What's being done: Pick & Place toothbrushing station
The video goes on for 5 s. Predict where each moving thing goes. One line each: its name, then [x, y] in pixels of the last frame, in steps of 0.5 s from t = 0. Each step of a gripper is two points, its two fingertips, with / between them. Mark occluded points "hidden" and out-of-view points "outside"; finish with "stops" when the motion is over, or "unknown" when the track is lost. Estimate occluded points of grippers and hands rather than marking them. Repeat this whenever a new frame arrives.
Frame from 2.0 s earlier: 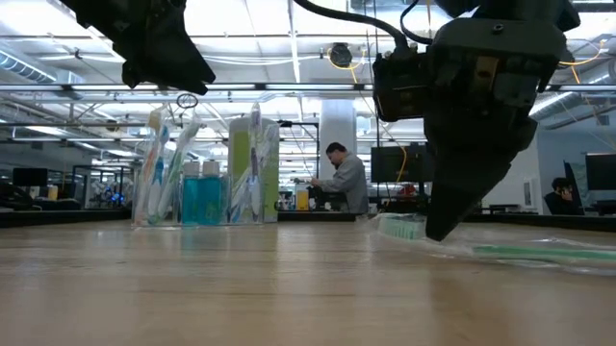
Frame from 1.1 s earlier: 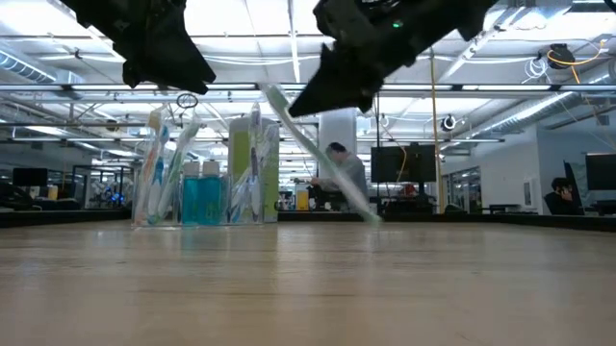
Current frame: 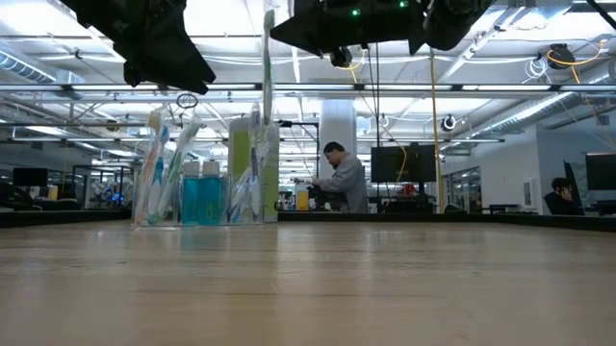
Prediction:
wrapped green toothbrush: [268, 82] [253, 106] [250, 151] [249, 166] stops
robot's left gripper: [209, 90]/[215, 79] [220, 66]/[224, 53] [220, 67]/[224, 55] [220, 67]/[224, 55] [220, 67]/[224, 55] [219, 68]/[224, 55] [219, 68]/[223, 55] [219, 68]/[224, 55] [223, 70]/[229, 58] [244, 58]/[253, 45] [252, 43]/[261, 31]
robot's right gripper: [273, 32]/[273, 32] [261, 62]/[261, 62] [261, 113]/[261, 113] [261, 141]/[261, 141] [256, 140]/[261, 140] [254, 132]/[266, 134] [297, 139]/[306, 140] [375, 134]/[381, 141] [494, 117]/[492, 144] outside outside

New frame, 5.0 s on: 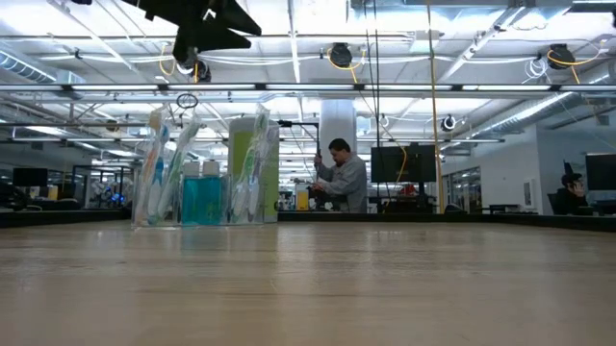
wrapped dark purple toothbrush: hidden hidden hidden [607, 225] [572, 196] [495, 114] [400, 69] [327, 35] [306, 35] [302, 38] [286, 56]
robot's left gripper: [252, 43]/[261, 31] [251, 45]/[261, 33] [251, 45]/[261, 33] [250, 54]/[260, 42] [258, 50]/[266, 35] [257, 46]/[264, 29] [258, 27]/[258, 4] [265, 22]/[266, 0] [293, 18]/outside [296, 7]/outside [296, 14]/outside
robot's right gripper: outside outside outside outside outside [487, 105]/[484, 110] [377, 52]/[374, 55] [311, 20]/[311, 21] [302, 24]/[302, 25] [299, 33]/[299, 35] [279, 48]/[279, 49]

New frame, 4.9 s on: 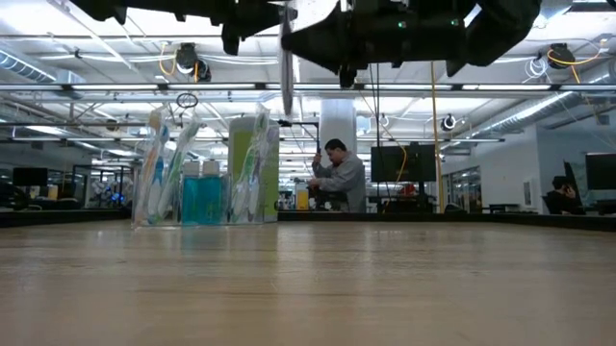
wrapped dark purple toothbrush: [287, 54] [282, 62] [282, 62] [277, 68] [240, 76] [190, 85] [172, 107] [165, 127] [165, 150] [163, 162] [162, 165]
robot's left gripper: [296, 11]/outside [296, 17]/[298, 5] [296, 16]/[297, 13] [292, 38]/[293, 35] [257, 46]/[259, 44] [208, 56]/[209, 55] [195, 78]/[195, 78] [185, 99]/[186, 98] [187, 133]/[189, 133] [175, 150]/[181, 149] [172, 152]/[178, 151]
robot's right gripper: [282, 41]/[282, 43] [278, 50]/[279, 52] [278, 51]/[279, 53] [282, 64]/[285, 70] [290, 70]/[293, 78] stops

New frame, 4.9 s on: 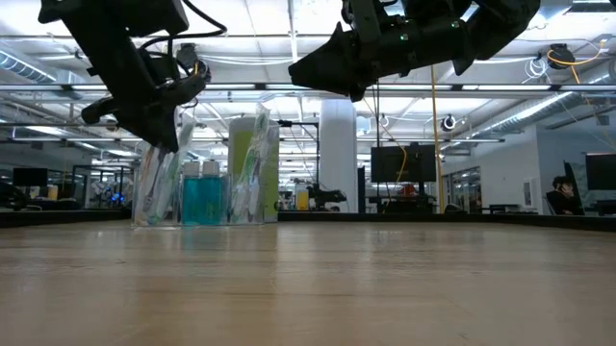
robot's left gripper: [172, 152]/[178, 151] [170, 161]/[172, 161] [170, 164]/[171, 164] [167, 167]/[170, 167] [164, 167]/[174, 167] [162, 153]/[174, 148] [172, 114]/[182, 106] [188, 94]/[195, 85] [190, 88]/[198, 79] [214, 61]/[221, 51] [218, 58]/[225, 48]
robot's right gripper: [290, 73]/[293, 81] [290, 73]/[293, 81] [290, 73]/[293, 81] [290, 73]/[293, 81] [292, 81]/[296, 91] [292, 80]/[296, 92] [293, 80]/[297, 95] [327, 62]/[323, 93] outside outside outside

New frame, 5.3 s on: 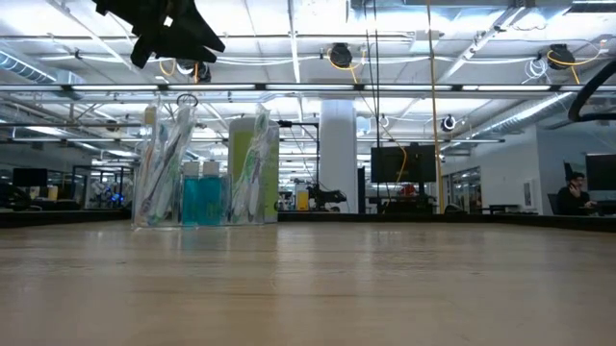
wrapped orange toothbrush: hidden hidden hidden [543, 139] [413, 93] [322, 64] [301, 74] [295, 79] [291, 76] [282, 63] [281, 61]
robot's left gripper: [218, 58]/[225, 48] [218, 58]/[225, 48] [218, 58]/[225, 48] [218, 58]/[225, 48] [220, 57]/[226, 47] [219, 58]/[226, 47] [224, 59]/[227, 48] [269, 70]/[273, 63] [291, 53]/[293, 41] [294, 50]/[296, 37] [295, 49]/[296, 39]
robot's right gripper: outside outside outside [547, 119]/[547, 120] [390, 51]/[390, 52] [326, 25]/[326, 26] [302, 66]/[303, 67] [302, 58]/[303, 59] [300, 50]/[300, 52] [294, 32]/[295, 33] [290, 34]/[291, 36]

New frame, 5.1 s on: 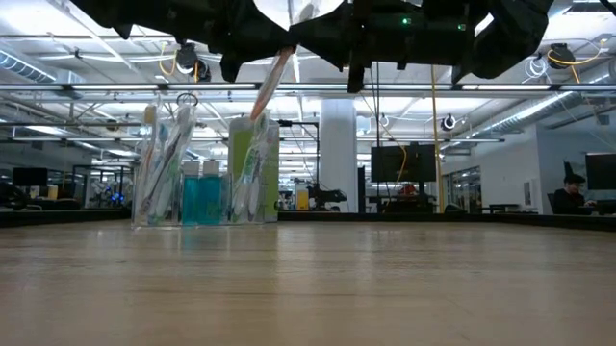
wrapped orange toothbrush: [281, 62] [265, 78] [249, 94] [236, 112] [236, 134] [238, 153] [242, 163] [249, 167] stops
robot's left gripper: [295, 46]/[296, 41] [295, 45]/[296, 43] [265, 50]/[265, 49] [243, 87]/[244, 87] [248, 114]/[249, 114] [249, 125]/[250, 125] [249, 142]/[251, 142] [253, 160]/[256, 160] [254, 159]/[258, 159] [246, 142]/[259, 142] [229, 70]/[236, 67]
robot's right gripper: [290, 34]/[291, 36] [291, 29]/[293, 38] [317, 64]/[325, 73] [320, 70]/[327, 77] [320, 72]/[327, 79] [320, 74]/[327, 81] [320, 74]/[328, 81] [320, 74]/[327, 80] [320, 74]/[328, 81] [321, 77]/[328, 83] [372, 71]/[374, 78]

